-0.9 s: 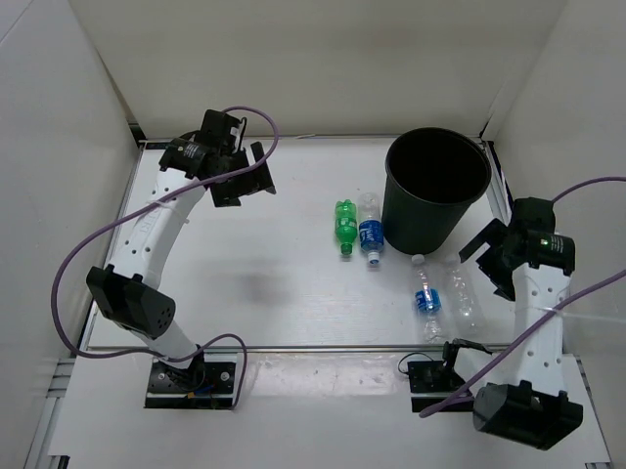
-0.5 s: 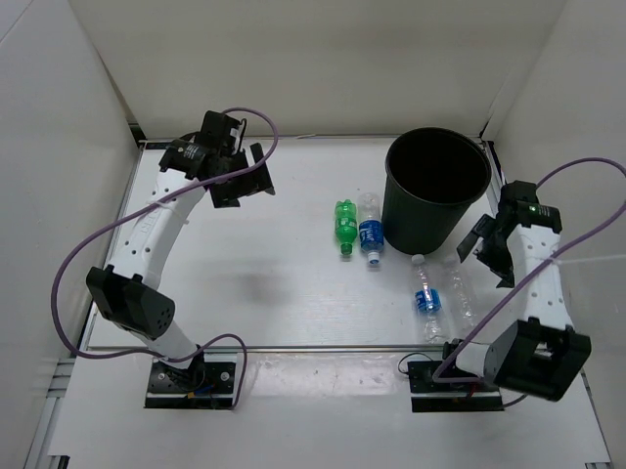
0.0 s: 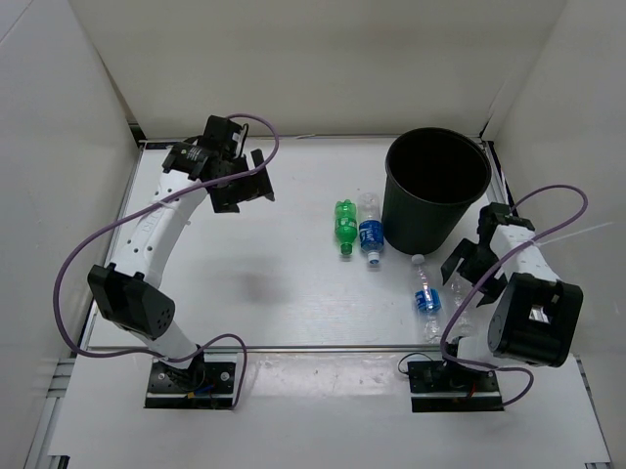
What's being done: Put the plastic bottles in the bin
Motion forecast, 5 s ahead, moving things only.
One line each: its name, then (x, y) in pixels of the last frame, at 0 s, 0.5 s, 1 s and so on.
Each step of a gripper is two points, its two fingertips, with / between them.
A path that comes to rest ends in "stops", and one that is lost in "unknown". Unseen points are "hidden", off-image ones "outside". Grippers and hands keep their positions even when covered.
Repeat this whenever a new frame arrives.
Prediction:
clear unlabeled bottle: (462, 295) (455, 298) (512, 204) (478, 159) (430, 178) (419, 188) stops
green bottle: (345, 226) (345, 226) (345, 226) (345, 226) (345, 226) (345, 226) (342, 228) (342, 141) (412, 155) hidden hidden
clear bottle with narrow blue label: (427, 299) (405, 297) (392, 286) stops
robot's left gripper: (239, 209)/(272, 198) (236, 214)/(270, 203) (233, 224)/(267, 213) (232, 236)/(266, 225) (275, 193)/(301, 181) (320, 217)/(346, 210) (336, 227)/(352, 222) (335, 152)/(353, 147) (406, 95)/(428, 97) (381, 117)/(410, 120) (262, 141)/(296, 146)
robot's right gripper: (447, 284)/(478, 304) (452, 290)/(470, 304) (487, 213)/(504, 235) (491, 106)/(511, 123) (459, 131)/(495, 153) (448, 166)/(484, 187) (440, 179)/(475, 199) (446, 201)/(480, 225) (476, 195)/(508, 226) (465, 224)/(489, 259) (405, 281)/(422, 314)

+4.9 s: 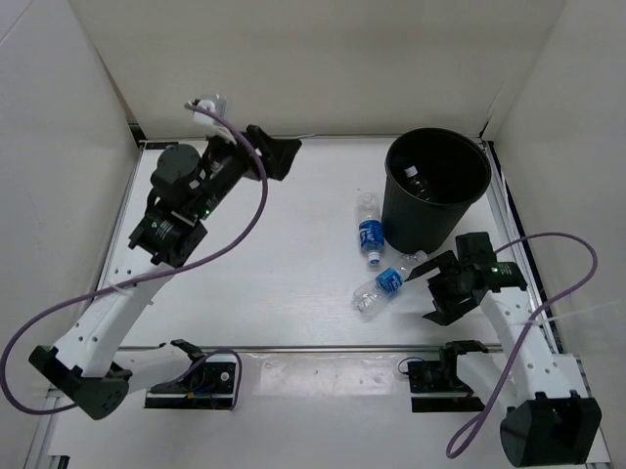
clear bottle with narrow blue label: (388, 283) (394, 288) (409, 285) (482, 193) (452, 166) (422, 181) (418, 184) stops
clear bottle with wide blue label: (370, 229) (370, 229) (370, 229) (370, 229) (370, 229) (370, 229) (359, 228) (346, 227) (351, 169) (401, 85) (446, 175)
robot's left gripper: (264, 134)/(298, 139) (258, 203)/(291, 205) (252, 208)/(285, 209) (258, 218)/(290, 211) (290, 195)/(320, 188) (327, 204)/(352, 199) (351, 206)/(373, 198) (363, 227)/(370, 222) (323, 118)/(335, 113) (391, 90)/(411, 90) (354, 93)/(390, 97)
robot's right gripper: (407, 282)/(424, 314) (385, 277)/(405, 305) (398, 297)/(406, 308) (461, 174)/(471, 193) (449, 139)/(482, 160) (465, 146)/(499, 171) (462, 170)/(498, 194) (462, 179)/(499, 201) (462, 182)/(497, 207) (485, 169)/(518, 200) (487, 178)/(522, 209)

